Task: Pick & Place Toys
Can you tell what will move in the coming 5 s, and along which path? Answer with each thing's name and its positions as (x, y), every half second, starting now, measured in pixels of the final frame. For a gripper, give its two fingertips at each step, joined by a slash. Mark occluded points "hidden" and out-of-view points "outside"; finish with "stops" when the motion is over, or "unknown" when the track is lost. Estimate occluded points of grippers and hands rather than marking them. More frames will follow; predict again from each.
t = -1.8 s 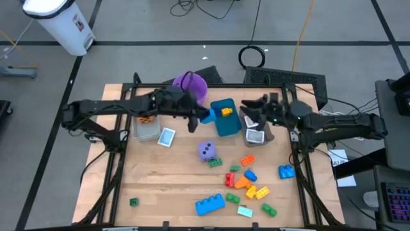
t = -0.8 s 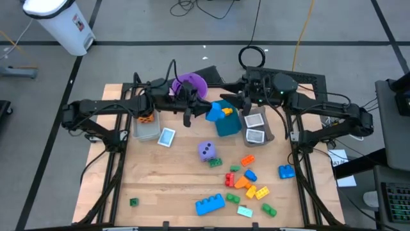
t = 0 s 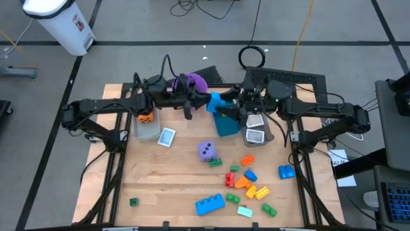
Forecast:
blue toy brick: (216, 103) (215, 102) (215, 102) (223, 93) (229, 87) (226, 93) (223, 99) (221, 107) (220, 110) stops
robot's left gripper: (215, 96)/(215, 97) (215, 95)/(215, 96) (215, 95)/(215, 97) (215, 90)/(214, 96) (196, 78)/(192, 86) (175, 67)/(170, 77) (185, 85)/(178, 94) (192, 99)/(185, 107) (194, 108)/(186, 115) stops
robot's right gripper: (215, 108)/(214, 98) (214, 108)/(214, 99) (214, 105)/(214, 100) (216, 102)/(215, 97) (231, 86)/(232, 81) (222, 90)/(225, 85) (222, 101)/(225, 97) (221, 107)/(225, 104) (219, 107)/(222, 104) (219, 113)/(224, 109) (217, 102)/(223, 98)

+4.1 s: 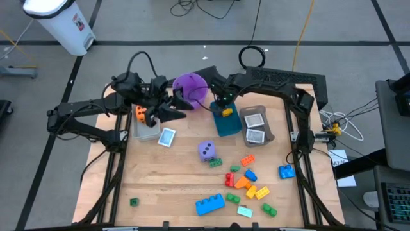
robot's left gripper: (194, 108)/(186, 115) (194, 109)/(186, 116) (193, 106)/(186, 113) (180, 108)/(171, 115) (167, 133)/(163, 140) (150, 161)/(148, 169) (136, 184)/(135, 195) (130, 195)/(129, 207) (129, 191)/(129, 202) (129, 195)/(129, 205) (131, 191)/(131, 206)
robot's right gripper: (219, 108)/(222, 104) (218, 113)/(223, 109) (218, 100)/(223, 97) (209, 103)/(212, 98) (205, 130)/(205, 123) (203, 135)/(204, 126) (201, 157)/(202, 148) (205, 182)/(206, 172) (210, 185)/(211, 176) stops

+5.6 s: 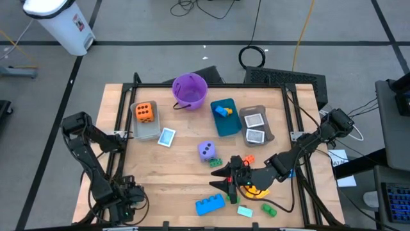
small square green brick: (134, 202) hidden hidden hidden hidden (181, 134) (192, 119) (195, 114) (199, 107) (215, 110) (228, 113)
robot's left gripper: (135, 192)/(135, 207) (134, 193)/(134, 207) (134, 193)/(135, 206) (139, 196)/(140, 203) (166, 167)/(168, 171) (185, 132)/(183, 133) (198, 121)/(195, 120) (198, 118)/(195, 117) (201, 108)/(196, 108) (197, 84)/(194, 85) (200, 96)/(196, 99)
robot's right gripper: (210, 183)/(211, 174) (210, 183)/(211, 174) (210, 183)/(211, 174) (209, 182)/(211, 173) (205, 168)/(205, 156) (197, 138)/(201, 124) (191, 122)/(194, 110) (191, 117)/(193, 108) (197, 110)/(199, 102) (228, 97)/(230, 91) (226, 117)/(227, 113)

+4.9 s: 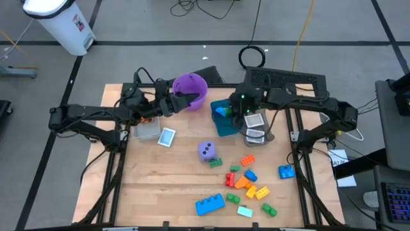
small square green brick: (228, 112) (228, 117) (228, 119) stops
small green brick: (235, 168) (235, 168) (235, 168) (235, 168) (235, 168) (235, 168) (235, 168) (235, 168) (235, 168) (233, 163) (224, 135)
robot's left gripper: (200, 94)/(196, 96) (200, 98)/(197, 101) (201, 101)/(197, 104) (202, 107)/(197, 111) (202, 121)/(197, 129) (203, 115)/(199, 122) stops
robot's right gripper: (226, 115)/(228, 110) (226, 121)/(228, 117) (227, 119)/(230, 115) (225, 118)/(229, 111) (220, 133)/(221, 126) (235, 167)/(234, 157) (236, 174)/(234, 165) (238, 173)/(237, 163) (232, 173)/(232, 164) (232, 168)/(232, 164) (221, 138)/(222, 135)

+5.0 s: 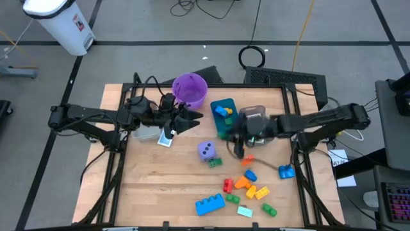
small green brick: (224, 135) (224, 117) (220, 119) stops
robot's right gripper: (221, 138)/(222, 135) (222, 118)/(224, 115) (220, 122)/(221, 120) (219, 121)/(223, 116) (219, 128)/(220, 121) (242, 161)/(238, 152) (248, 166)/(245, 158) (250, 163)/(247, 155) (246, 160)/(244, 152) (245, 157)/(243, 149) (247, 168)/(245, 160)

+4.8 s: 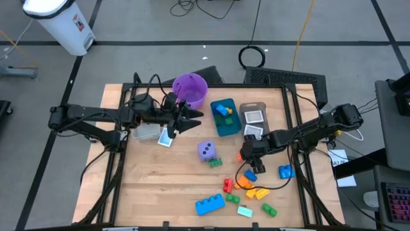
flat orange brick: (243, 158) (243, 159) (242, 161) (241, 161) (237, 157) (227, 139) (217, 108) stops
robot's left gripper: (204, 115)/(201, 122) (204, 115)/(202, 123) (204, 115)/(202, 122) (204, 116)/(202, 123) (204, 116)/(202, 123) (204, 111)/(202, 119) (207, 112)/(207, 120) (214, 109)/(213, 117) (219, 103)/(219, 112) stops
robot's right gripper: (246, 164)/(244, 156) (243, 166)/(241, 158) (242, 169)/(240, 158) (241, 164)/(240, 156) (241, 163)/(240, 157) (220, 137)/(221, 131) (215, 107)/(217, 102) stops

